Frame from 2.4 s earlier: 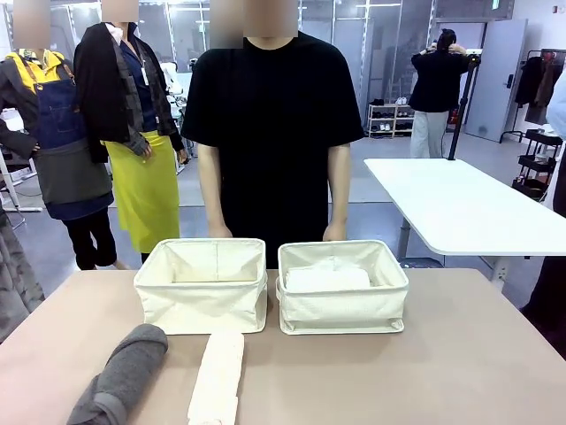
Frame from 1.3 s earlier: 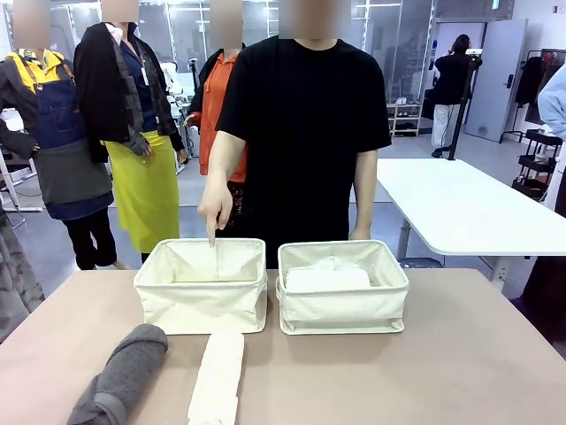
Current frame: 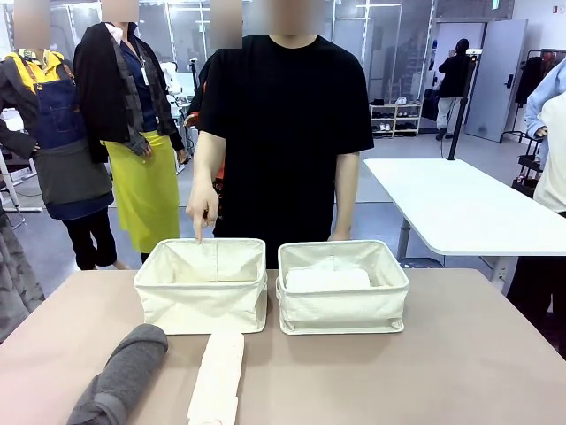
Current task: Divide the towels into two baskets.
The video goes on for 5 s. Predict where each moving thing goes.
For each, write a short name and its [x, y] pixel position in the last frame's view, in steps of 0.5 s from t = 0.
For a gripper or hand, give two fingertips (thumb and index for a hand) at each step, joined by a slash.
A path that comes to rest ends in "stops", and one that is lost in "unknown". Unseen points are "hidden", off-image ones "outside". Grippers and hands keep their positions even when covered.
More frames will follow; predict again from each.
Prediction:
rolled dark gray towel: [119, 381] [119, 381] [119, 381] [119, 381] [119, 381] [119, 381] [119, 381] [120, 381] [120, 377] [112, 350] [157, 278]
robot's left gripper: outside [19, 276]/[0, 298] [83, 318]/[53, 327] [106, 340]/[70, 343] [137, 348]/[99, 350] [146, 360]/[106, 360] [146, 383]/[121, 384] [142, 381]/[124, 381] [141, 381]/[125, 381] [133, 354]/[120, 350] [163, 274]/[160, 263]

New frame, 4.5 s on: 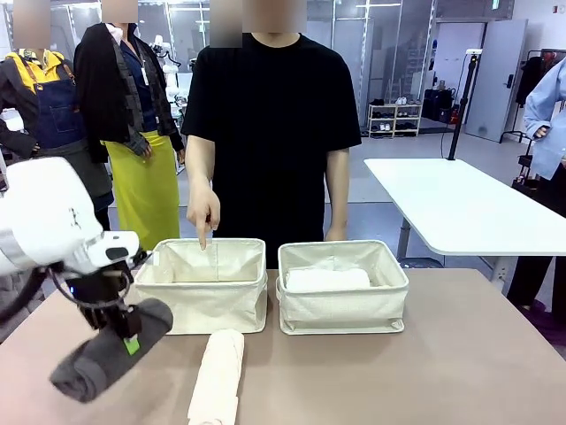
rolled dark gray towel: [112, 350] [157, 278] [188, 243] [190, 244] [198, 250] [203, 264] [217, 281] stops
human hand on the left: [215, 228]/[203, 250] [216, 229]/[205, 250] [216, 229]/[205, 250] [216, 229]/[205, 249] [218, 226]/[209, 245] [224, 227]/[217, 242] [216, 245]/[210, 256] [216, 247]/[210, 258] stops
robot's left gripper: [133, 354]/[120, 350] [163, 274]/[160, 263] [196, 254]/[197, 242] [193, 252]/[195, 240] [201, 260]/[206, 249] [200, 274]/[209, 251] [204, 274]/[212, 248] [204, 274]/[213, 249] [204, 274]/[213, 249] [201, 263]/[205, 242] [109, 252]/[123, 247]

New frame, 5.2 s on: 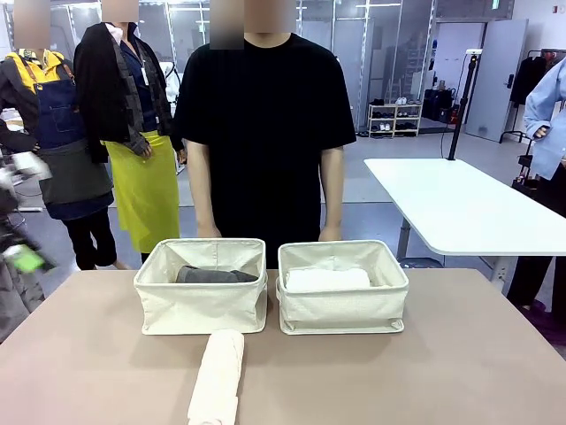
human hand on the left: [219, 248]/[213, 259] [221, 248]/[215, 259] [233, 248]/[227, 259] [239, 248]/[233, 259] [242, 248]/[235, 259] [236, 247]/[229, 258] [228, 247]/[222, 257] [222, 246]/[216, 257] [217, 247]/[211, 258] stops
human hand on the right: [319, 251]/[325, 261] [320, 251]/[325, 261] [325, 233]/[332, 240] [330, 225]/[339, 236] [335, 222]/[348, 242] [331, 221]/[345, 243] [325, 221]/[340, 243] [322, 220]/[337, 243] stops
robot's left gripper: [40, 269]/[58, 268] outside outside outside outside outside [14, 317]/[13, 328] [113, 325]/[97, 333] [199, 349]/[166, 354] [226, 369]/[185, 372] [233, 378]/[190, 385]

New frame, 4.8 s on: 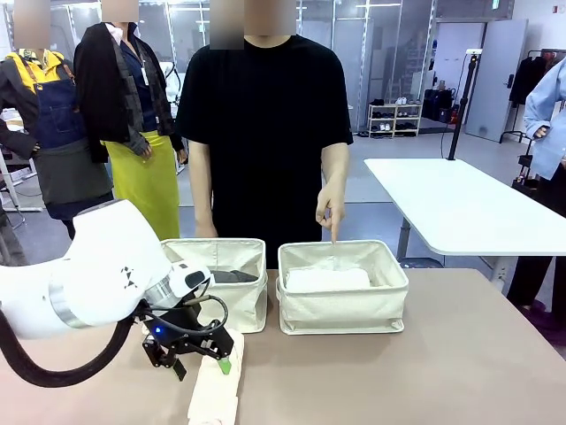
rolled pale peach towel: [217, 382] [217, 382] [219, 382] [210, 365] [195, 343] [202, 337] [235, 309] [306, 236] [341, 234] [336, 260] [334, 271]
human hand on the right: [318, 221]/[333, 244] [318, 221]/[333, 244] [319, 221]/[334, 244] [320, 221]/[335, 244] [320, 221]/[335, 244] [320, 221]/[334, 244] [319, 220]/[334, 244] [319, 220]/[334, 243] [323, 222]/[334, 241] [327, 242]/[334, 255] [329, 250]/[334, 261]
robot's left gripper: [229, 373]/[187, 378] [237, 388]/[202, 395] [228, 398]/[214, 400] [223, 382]/[206, 383] [193, 356]/[185, 348] [193, 360]/[185, 352] [225, 320]/[226, 307] [294, 241]/[297, 230] [326, 241]/[327, 230] [325, 257]/[328, 230] [328, 259]/[332, 231]

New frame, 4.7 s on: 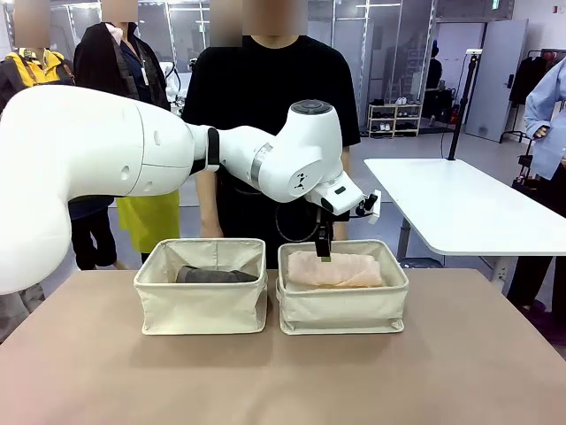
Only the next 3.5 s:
robot's left gripper: [327, 258]/[331, 232] [328, 258]/[331, 231] [328, 260]/[331, 233] [328, 260]/[331, 233] [329, 239]/[324, 215] [244, 218]/[234, 210] [83, 246]/[79, 247] outside

